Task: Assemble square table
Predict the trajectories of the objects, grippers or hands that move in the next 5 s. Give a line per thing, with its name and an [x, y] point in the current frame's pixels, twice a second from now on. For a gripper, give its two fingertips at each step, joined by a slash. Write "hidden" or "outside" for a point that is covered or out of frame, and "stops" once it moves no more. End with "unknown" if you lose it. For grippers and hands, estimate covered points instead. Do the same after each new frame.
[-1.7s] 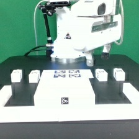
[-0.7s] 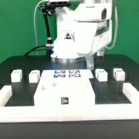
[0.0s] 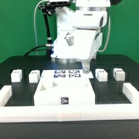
white square tabletop: [65, 92] [65, 92] [65, 92] [65, 92] [65, 92] [63, 92] [62, 92] [70, 93] [78, 93] [86, 94] [97, 96]
gripper: [87, 72]/[91, 65] [79, 76]/[80, 70] [79, 77]/[79, 71] [72, 79]/[72, 73] [71, 86]/[71, 79] [70, 84]/[71, 81] [71, 83]/[71, 82] [74, 83]/[74, 83] [83, 85]/[82, 84] [90, 86]/[90, 85] [103, 88]/[103, 87]

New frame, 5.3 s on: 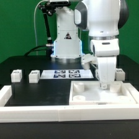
gripper: [104, 88]/[103, 87] [104, 90]/[102, 85] [104, 91]/[102, 84] [105, 76]/[109, 71] [106, 77]/[111, 72] [108, 74]/[123, 70] [112, 72]/[131, 70] [112, 72]/[130, 71] [110, 70]/[128, 69] [109, 68]/[127, 66] [111, 67]/[128, 66]

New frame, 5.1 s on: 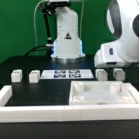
white table leg: [119, 74] [119, 74] [120, 74] [121, 74] [121, 69] [120, 59] [121, 58] [122, 51] [124, 53] [125, 56] [125, 61]
gripper: [111, 68]/[128, 67] [112, 71]/[129, 71] [113, 74]/[130, 73] [117, 74]/[125, 73] [117, 71]/[124, 70] [115, 59]/[123, 58] [117, 58]/[125, 57] [118, 50]/[127, 49] [119, 53]/[128, 52] [122, 53]/[132, 51] [120, 59]/[130, 58]

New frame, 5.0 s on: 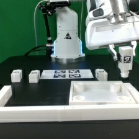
white table leg: [125, 61] [123, 63] [121, 65] [121, 68] [123, 75] [124, 82] [124, 86] stops
gripper: [120, 59]/[130, 58] [120, 60]/[129, 58] [113, 64]/[123, 63] [113, 65]/[123, 64] [119, 73]/[130, 72] [117, 79]/[128, 78] [117, 85]/[128, 83] [116, 85]/[130, 84] [111, 86]/[134, 83] [113, 75]/[137, 72] [112, 81]/[136, 77]

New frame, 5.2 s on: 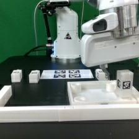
white square tabletop: [100, 96] [100, 96] [101, 96] [102, 96] [103, 95] stops
gripper: [112, 80]/[136, 75] [112, 81]/[136, 75] [118, 79]/[129, 77] [119, 79]/[131, 78] [122, 78]/[133, 79] [125, 77]/[134, 80] [119, 77]/outside [117, 78]/outside [119, 80]/outside [124, 80]/[138, 77] [125, 80]/[135, 78]

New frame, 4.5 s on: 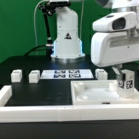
gripper: [124, 80]/[138, 77] [125, 80]/[135, 78] [123, 80]/[135, 78] [121, 79]/[133, 80] [120, 78]/[131, 80] [120, 78]/[131, 81] [115, 79]/outside [116, 80]/outside [118, 81]/outside [120, 81]/[133, 78] [121, 81]/[132, 79]

